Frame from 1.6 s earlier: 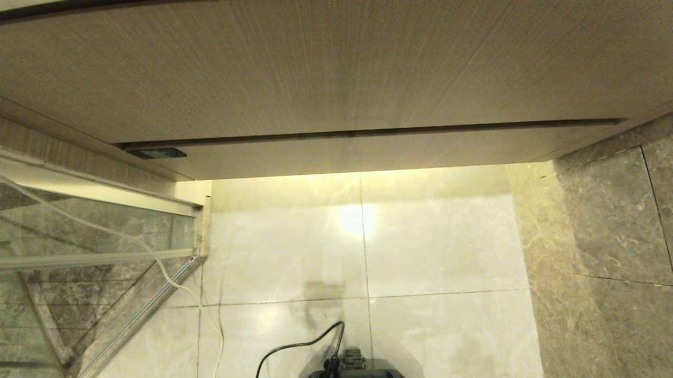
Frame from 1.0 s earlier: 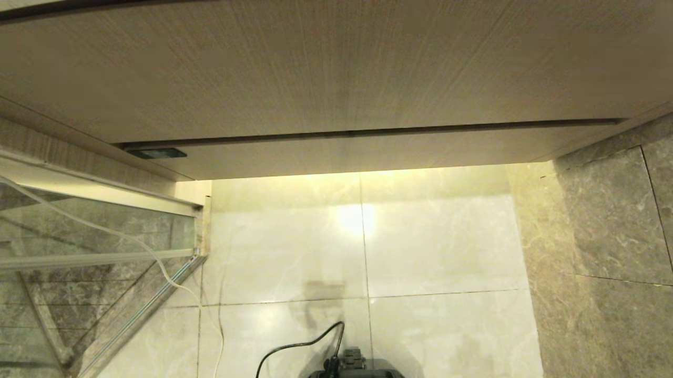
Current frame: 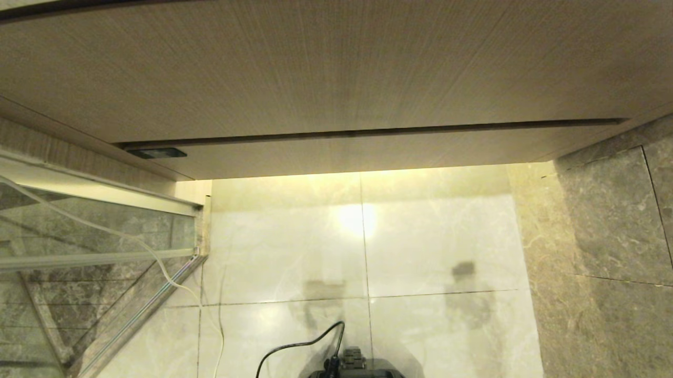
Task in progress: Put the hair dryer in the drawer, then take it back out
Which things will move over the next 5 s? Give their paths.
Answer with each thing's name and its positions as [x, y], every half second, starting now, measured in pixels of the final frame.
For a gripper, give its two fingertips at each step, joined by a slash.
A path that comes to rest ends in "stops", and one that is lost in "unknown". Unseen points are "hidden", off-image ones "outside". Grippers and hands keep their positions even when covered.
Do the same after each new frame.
robot's right gripper: outside outside outside [614, 328]/[613, 326] [590, 315]/[589, 312] [549, 273]/[549, 271] [528, 257]/[529, 251] [503, 248]/[513, 214] [486, 238]/[500, 194] [478, 231]/[493, 180] [469, 206]/[487, 153]

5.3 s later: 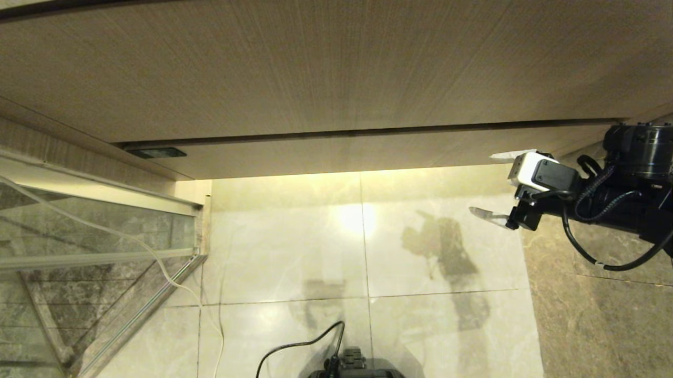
robot's right gripper: [468, 210]/[487, 157] [468, 215]/[486, 164] [477, 208]/[500, 159] [483, 203]/[507, 155] [478, 194]/[504, 145] [473, 198]/[493, 145] [469, 205]/[486, 148] [469, 218]/[477, 158] [468, 204]/[476, 147] [471, 199]/[478, 147] [471, 196]/[480, 144]

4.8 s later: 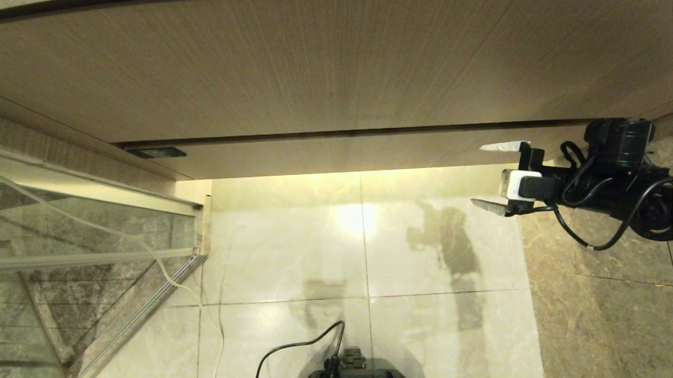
robot's right gripper: [470, 199]/[478, 147] [472, 190]/[483, 138] [470, 184]/[483, 134] [465, 179]/[479, 130] [465, 177]/[479, 127] [464, 175]/[478, 126] [462, 174]/[477, 126] [462, 172]/[478, 125] [461, 175]/[477, 128] [464, 195]/[476, 148] [472, 198]/[484, 150]

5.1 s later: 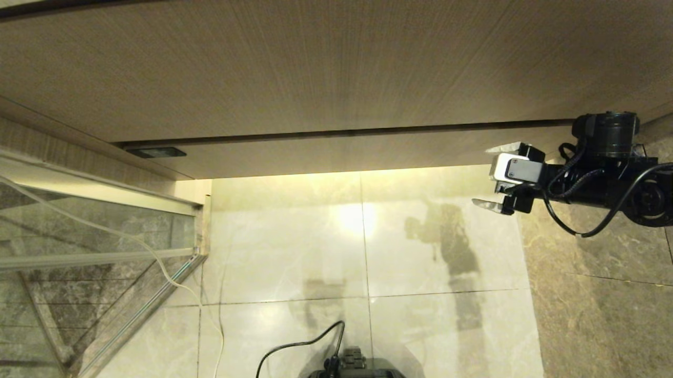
robot's right gripper: [473, 199]/[485, 150] [468, 188]/[483, 137] [460, 178]/[478, 128] [456, 176]/[475, 127] [455, 174]/[474, 126] [454, 174]/[474, 126] [453, 173]/[474, 126] [452, 170]/[473, 124] [455, 182]/[473, 136] [458, 183]/[476, 136] [463, 171]/[484, 123]

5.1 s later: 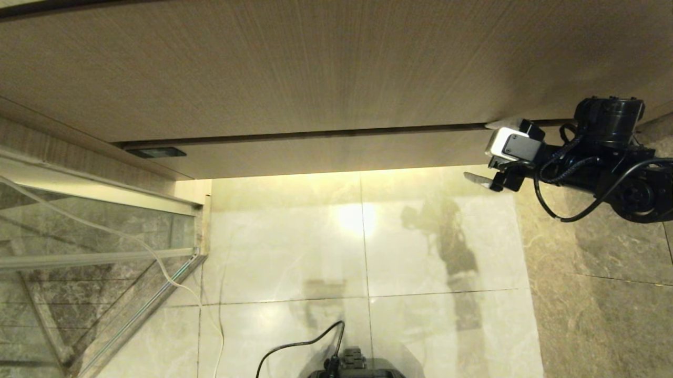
robot's right gripper: [463, 171]/[484, 122] [460, 170]/[481, 122] [457, 182]/[475, 134] [458, 179]/[477, 131] [457, 176]/[476, 128] [450, 181]/[468, 132] [449, 183]/[466, 134] [449, 179]/[467, 130] [449, 177]/[467, 128] [448, 174]/[466, 125] [447, 172]/[466, 124]

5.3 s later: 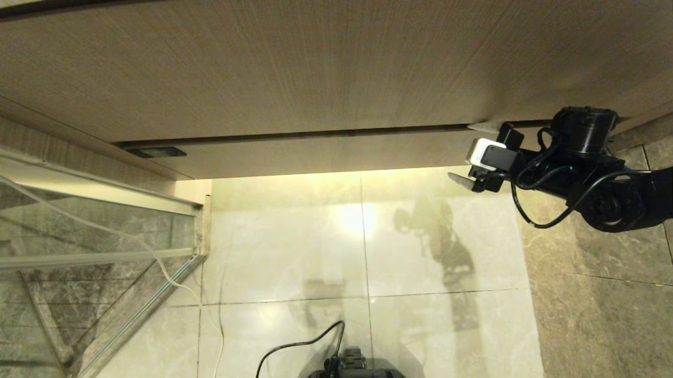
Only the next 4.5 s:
robot's right gripper: [448, 171]/[467, 123] [447, 175]/[466, 128] [451, 170]/[471, 122] [451, 169]/[471, 121] [449, 174]/[468, 128] [450, 191]/[465, 146] [454, 189]/[469, 144] [462, 189]/[478, 141] [455, 184]/[471, 135] [452, 180]/[470, 131]

